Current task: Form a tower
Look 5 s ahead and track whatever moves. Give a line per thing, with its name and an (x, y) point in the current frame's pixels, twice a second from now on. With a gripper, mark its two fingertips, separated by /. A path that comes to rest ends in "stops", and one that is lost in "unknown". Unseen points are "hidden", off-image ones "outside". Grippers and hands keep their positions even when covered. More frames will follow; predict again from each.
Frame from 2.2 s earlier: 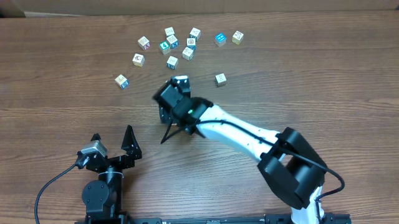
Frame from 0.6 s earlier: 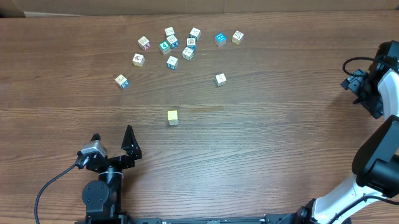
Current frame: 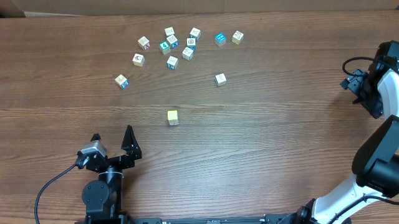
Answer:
robot's left gripper: (98, 135)/(128, 128) (98, 135)/(128, 128) (98, 135)/(128, 128) (98, 135)/(128, 128) (100, 131)/(131, 126) (73, 120)/(117, 123) (31, 20)/(95, 33) outside outside (139, 39)/(154, 38) (130, 51)/(147, 51)

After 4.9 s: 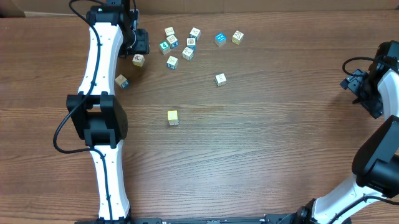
letter C block with yellow side: (138, 60) (138, 60) (138, 60) hidden hidden (140, 61) (140, 61) hidden (150, 74) (165, 88) (171, 101)
robot's left gripper: (130, 51)/(147, 50) (130, 46)/(146, 48) (131, 54)/(148, 57) (134, 59)/(146, 61) (135, 58)/(145, 60) (136, 57)/(143, 58) (135, 56)/(140, 56) (129, 48)/(135, 47) (145, 74)/(151, 73) (159, 87)/(165, 86) (169, 101)/(174, 100)

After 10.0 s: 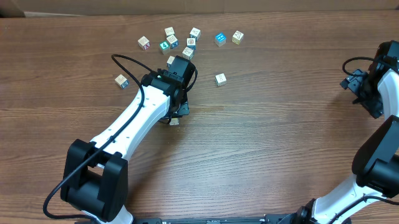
robot's left gripper: (168, 112)/(173, 111) (165, 112)/(176, 111) (168, 112)/(173, 112) (168, 113)/(174, 112) (168, 113)/(173, 113) (167, 114)/(173, 114) (168, 113)/(174, 113) (163, 112)/(180, 111) (144, 29)/(171, 27) (160, 43)/(173, 44) (168, 55)/(182, 58)

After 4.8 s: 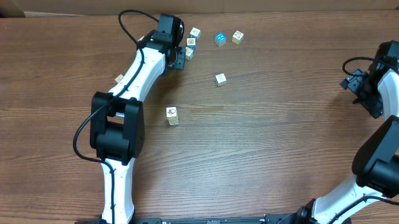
robot's left gripper: (167, 57)/(180, 59) (168, 57)/(182, 60) (169, 58)/(180, 61) (171, 61)/(177, 62) (159, 74)/(166, 76) (154, 78)/(166, 78) (157, 77)/(166, 77) stops

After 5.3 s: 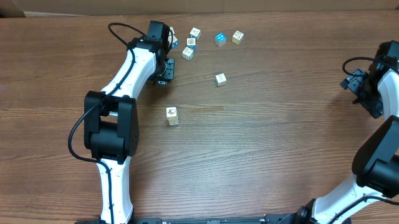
robot's left gripper: (157, 75)/(167, 76) (159, 75)/(166, 75) (158, 74)/(168, 75) (148, 77)/(175, 79) (144, 57)/(178, 56) (149, 84)/(181, 78) (159, 90)/(192, 85) (155, 95)/(190, 91) (154, 103)/(190, 99) (151, 114)/(182, 107) (156, 116)/(184, 111)

